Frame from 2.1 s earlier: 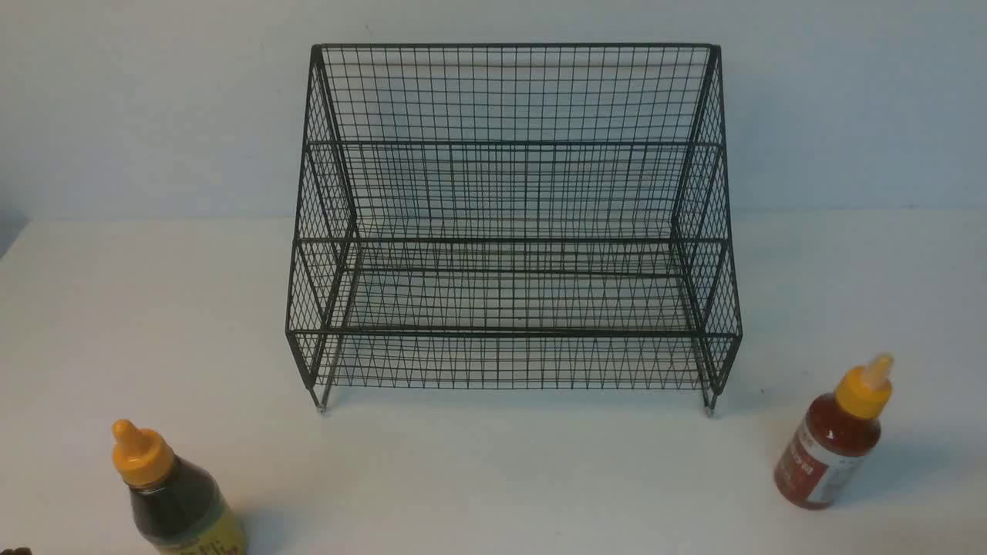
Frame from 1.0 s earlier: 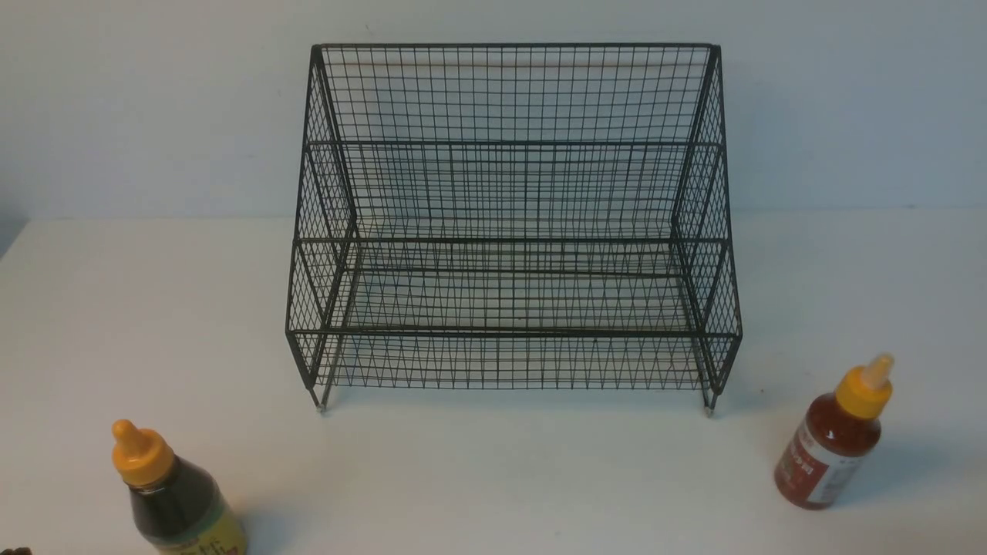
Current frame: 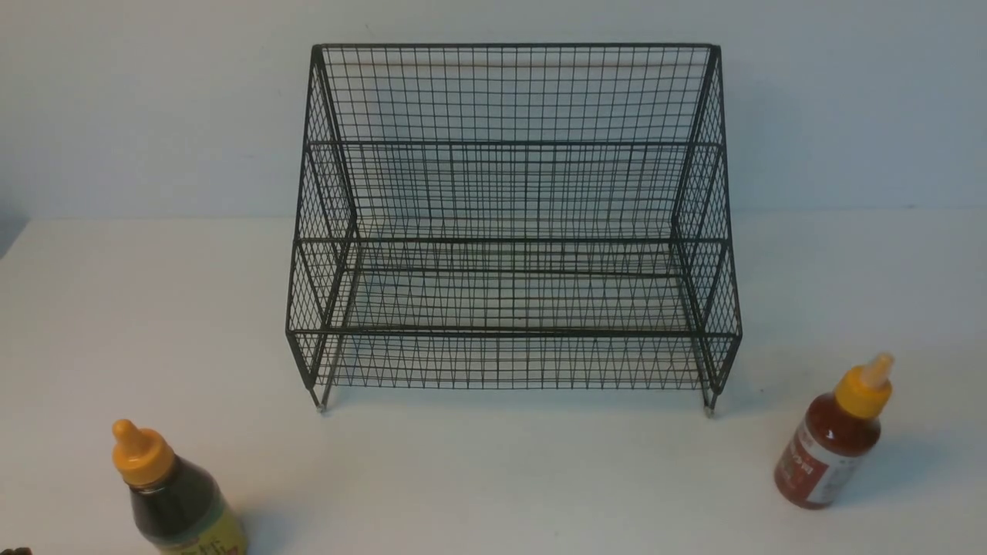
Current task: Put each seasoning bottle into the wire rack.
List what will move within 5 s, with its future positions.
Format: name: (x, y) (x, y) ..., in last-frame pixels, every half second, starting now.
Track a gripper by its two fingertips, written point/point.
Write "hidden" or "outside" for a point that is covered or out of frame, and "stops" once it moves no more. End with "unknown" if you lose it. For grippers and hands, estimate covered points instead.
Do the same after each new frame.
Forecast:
red sauce bottle with yellow cap: (831, 439) (831, 439) (831, 439) (836, 367) (807, 292) (726, 214) (671, 189) (655, 247) stops
robot's left gripper: outside outside outside outside outside outside outside outside outside (70, 535)/(70, 535) (53, 484)/(73, 479)
robot's right gripper: outside (915, 405)/(978, 401) (833, 393)/(909, 384) (833, 412)/(868, 404) (886, 133)/(924, 121) (694, 98)/(723, 74) (659, 179)/(686, 161) (638, 201)/(685, 180) (719, 122)/(783, 90) (936, 121)/(937, 121) outside

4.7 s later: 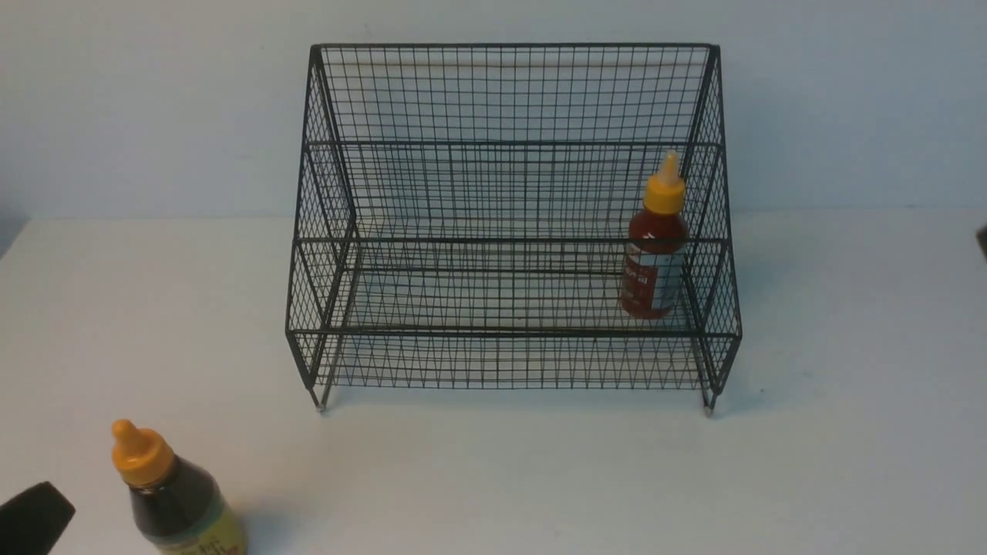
dark sauce bottle with yellow label: (182, 506) (183, 507) (184, 510) (154, 447) (278, 228) (527, 194) (612, 251) (642, 303) (634, 301) stops
robot's left gripper: (31, 506)/(31, 506) (61, 457)/(123, 448) (133, 439)/(206, 441) (108, 412)/(152, 417) (162, 66)/(205, 63) (492, 47)/(532, 49) (654, 156)/(691, 166) (657, 175)/(715, 192) outside/(709, 18) outside outside

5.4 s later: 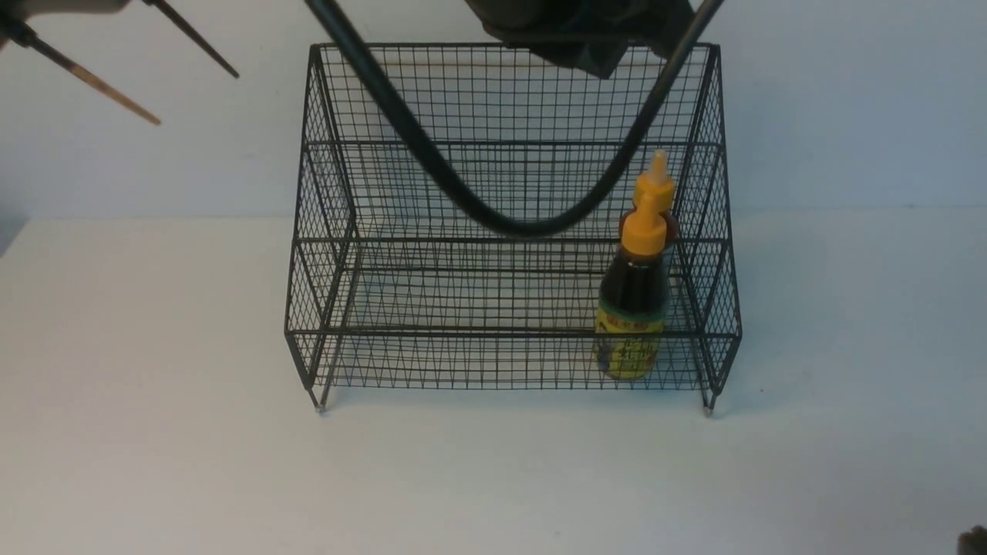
robot's left gripper: (600, 3)/(611, 7) outside (60, 175)/(60, 175) (112, 472)/(112, 472) outside outside (32, 544)/(32, 544) outside outside stops

